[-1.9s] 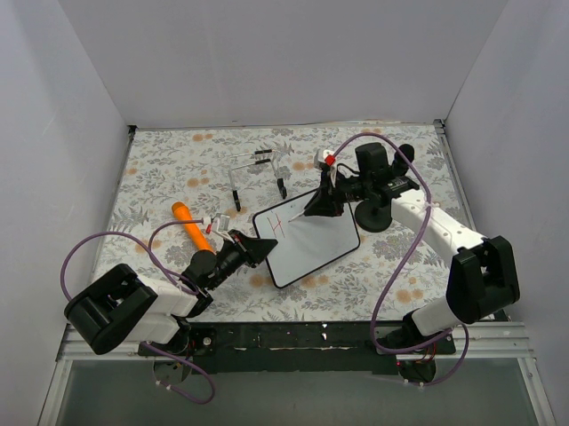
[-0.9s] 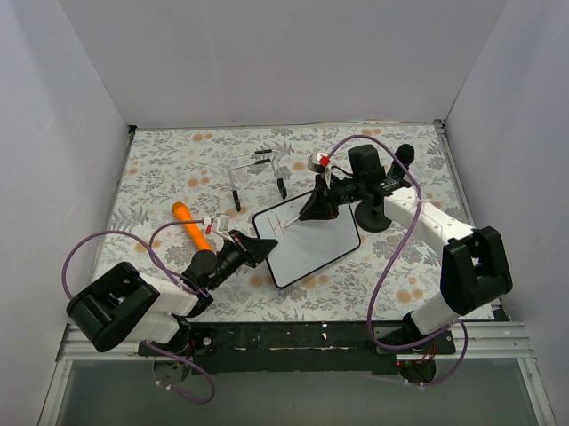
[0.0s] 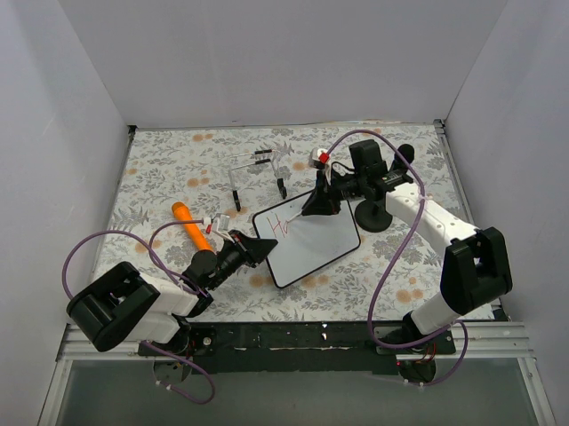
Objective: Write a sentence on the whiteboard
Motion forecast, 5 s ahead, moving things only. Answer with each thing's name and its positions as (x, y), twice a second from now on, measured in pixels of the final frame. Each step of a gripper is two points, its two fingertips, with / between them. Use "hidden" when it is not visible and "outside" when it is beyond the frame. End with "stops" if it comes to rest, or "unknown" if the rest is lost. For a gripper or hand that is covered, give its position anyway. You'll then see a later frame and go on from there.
white marker pen with red ink: (304, 211) (305, 211) (311, 210) (316, 209) (315, 208) (310, 211) (309, 211) (310, 216) (311, 222) (313, 227) (310, 214)
robot's right gripper: (302, 211)/(302, 209) (302, 211)/(302, 209) (306, 217)/(306, 216) (311, 207)/(311, 205) (311, 208)/(311, 206) (306, 211)/(306, 209) (305, 210)/(306, 209) (305, 210)/(305, 209) (307, 217)/(307, 215) (310, 226)/(310, 225) (306, 210)/(306, 208)

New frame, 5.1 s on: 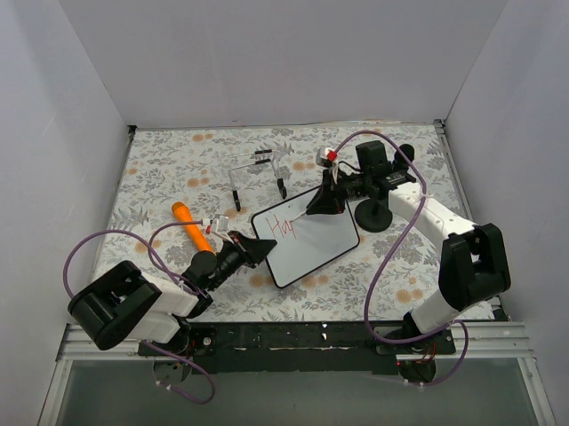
white marker pen with red ink: (309, 210) (308, 209) (312, 209) (310, 214) (310, 211) (322, 206) (320, 207) (315, 208) (314, 204) (316, 210) (319, 223)
robot's right gripper: (306, 210)/(306, 208) (305, 207)/(305, 206) (310, 205)/(310, 203) (306, 213)/(307, 212) (306, 210)/(306, 208) (320, 205)/(320, 203) (318, 206)/(318, 205) (312, 208)/(313, 206) (311, 203)/(312, 202) (313, 209)/(313, 207) (316, 223)/(316, 222)

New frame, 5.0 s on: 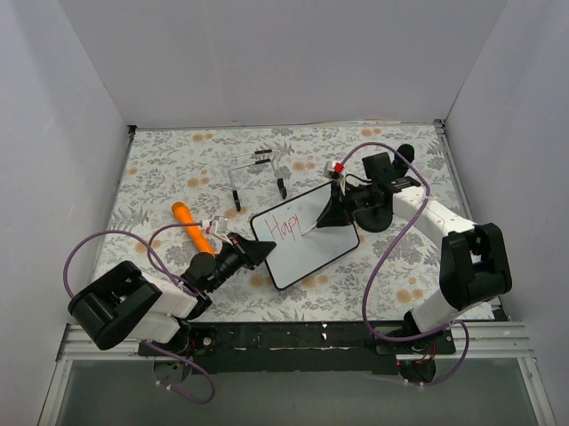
white marker pen with red ink: (319, 224) (317, 216) (315, 208) (317, 204) (320, 206) (318, 210) (318, 209) (325, 203) stops
robot's right gripper: (316, 223)/(316, 222) (313, 207)/(313, 205) (312, 204)/(312, 203) (314, 202)/(315, 201) (318, 205)/(318, 204) (314, 210)/(315, 208) (312, 210)/(313, 209) (324, 201)/(324, 199) (323, 199)/(324, 197) stops

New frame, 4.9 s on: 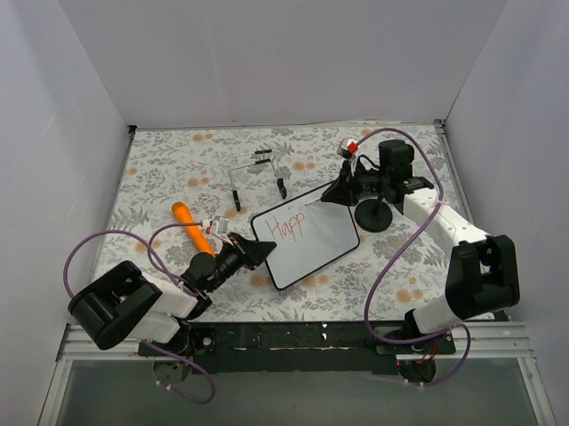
white marker pen with red ink: (324, 198) (322, 200) (321, 203) (321, 205) (324, 209) (327, 212) (329, 209) (332, 205) stops
robot's right gripper: (321, 196)/(322, 195) (322, 199)/(322, 197) (320, 201)/(320, 200) (319, 202)/(319, 201) (324, 199)/(324, 198) (324, 212)/(324, 210) (327, 203)/(327, 202) stops

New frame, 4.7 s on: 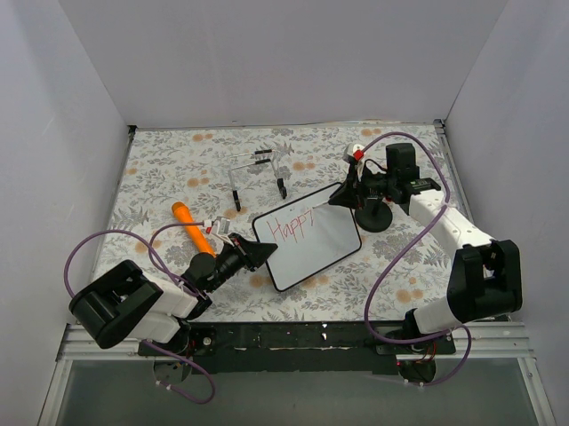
robot's right gripper: (329, 200)/(329, 198) (329, 204)/(330, 202) (330, 211)/(331, 210) (329, 204)/(329, 202) (330, 197)/(330, 195) (334, 201)/(334, 199) (335, 207)/(336, 206) (340, 197)/(340, 196) stops

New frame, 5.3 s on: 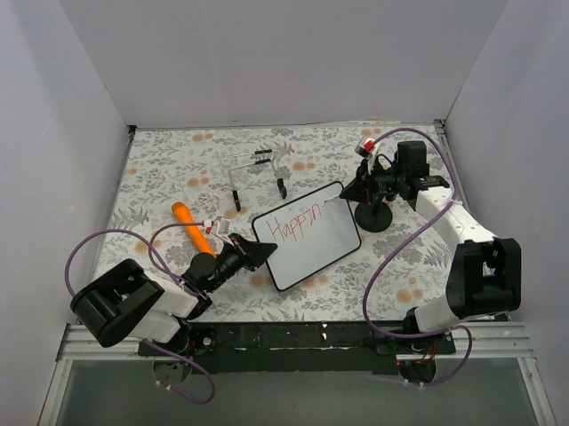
white marker pen with red ink: (342, 195) (341, 196) (340, 199) (342, 200) (345, 197) (346, 192) (346, 195) (349, 200) (349, 199) (351, 194) (353, 187)
robot's right gripper: (340, 193)/(341, 192) (338, 193)/(339, 192) (337, 201)/(337, 200) (339, 203)/(340, 202) (344, 194)/(345, 192) (344, 189)/(344, 187) (343, 194)/(344, 193) (347, 199)/(348, 197) (343, 201)/(344, 200) (352, 189)/(353, 188) (350, 186)/(351, 184)

